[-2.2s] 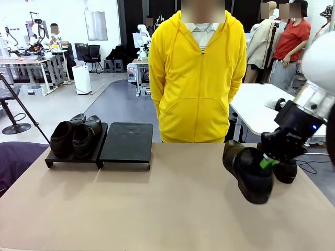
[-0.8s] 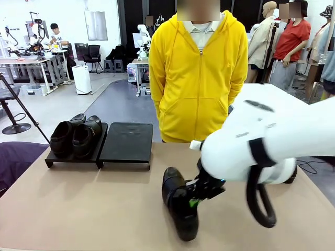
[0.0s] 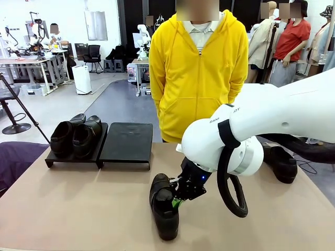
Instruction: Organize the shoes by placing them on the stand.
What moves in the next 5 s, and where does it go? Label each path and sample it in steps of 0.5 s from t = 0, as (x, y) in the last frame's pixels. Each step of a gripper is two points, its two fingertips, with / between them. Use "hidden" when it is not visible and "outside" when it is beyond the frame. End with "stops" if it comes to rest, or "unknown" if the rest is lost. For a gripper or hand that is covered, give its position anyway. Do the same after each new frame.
robot's left gripper: outside outside outside outside outside outside outside outside (61, 115)/(38, 137) (158, 164)/(128, 180) (200, 205)/(170, 213)
robot's right gripper: (174, 206)/(174, 206) (178, 205)/(170, 204) (184, 190)/(167, 181) (269, 182)/(252, 170) outside outside outside stops

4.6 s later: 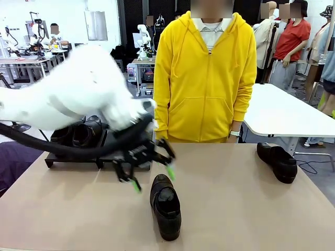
black leather shoe: (166, 207) (166, 207) (166, 207) (166, 207) (166, 207) (166, 207) (166, 207) (169, 208) (162, 196) (125, 170) (84, 163)
robot's left gripper: (171, 176)/(140, 189) (201, 205)/(170, 213) (197, 200)/(167, 206) (197, 190)/(170, 194) (194, 201)/(168, 205) (192, 203)/(171, 206) (184, 206)/(176, 207) (178, 207)/(177, 207) (182, 201)/(181, 201) (118, 162)/(117, 162) (93, 162)/(91, 162)

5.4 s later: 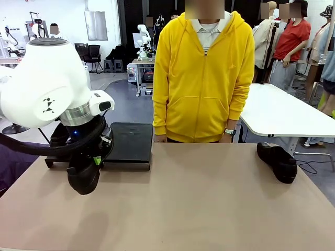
black leather shoe: (90, 164) (99, 141) (110, 130) (115, 136) stops
robot's left gripper: (97, 162)/(96, 162) (105, 131)/(104, 131) (117, 134)/(116, 134) (119, 135)/(118, 135) (120, 136)/(117, 135) (126, 131)/(113, 129) (132, 128)/(112, 126) (99, 92)/(87, 105) (13, 116)/(3, 142) (7, 129)/outside (8, 127)/outside

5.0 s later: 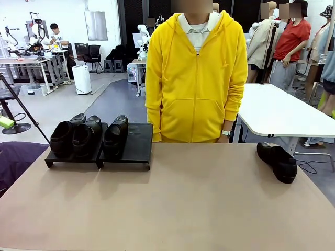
robot's right gripper: outside outside (314, 155)/(291, 149) (306, 150)/(283, 152) (300, 146)/(278, 147) (290, 146)/(271, 147) (284, 150)/(266, 149) (281, 156)/(263, 155) (280, 160)/(264, 158) (275, 161)/(267, 160) (271, 160)/(271, 160)

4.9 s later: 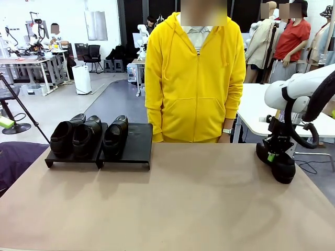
black leather shoe: (276, 163) (277, 153) (297, 170) (299, 176) (272, 180) (201, 193) (184, 193) (181, 194) stops
robot's right gripper: (271, 161)/(271, 161) (276, 150)/(275, 150) (296, 162)/(295, 162) (300, 172)/(299, 172) (260, 178)/(259, 178) (189, 192)/(189, 192) (174, 191)/(173, 191) (174, 193)/(173, 193) (176, 189)/(164, 187) (239, 169)/(218, 162) (328, 154)/(313, 135)

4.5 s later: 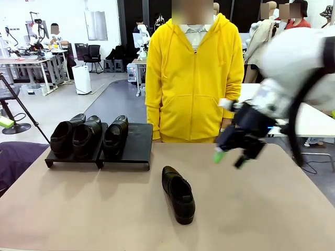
robot's left gripper: (8, 127)/outside (8, 127)/outside (8, 127)/outside (8, 127)/outside (13, 130)/(2, 156) (130, 165)/(104, 187) (187, 207)/(159, 219) (186, 201)/(157, 213) (185, 188)/(159, 193) (182, 187)/(157, 192) (180, 189)/(161, 193)
robot's right gripper: (239, 169)/(218, 162) (328, 154)/(313, 135) outside/(331, 133) stops

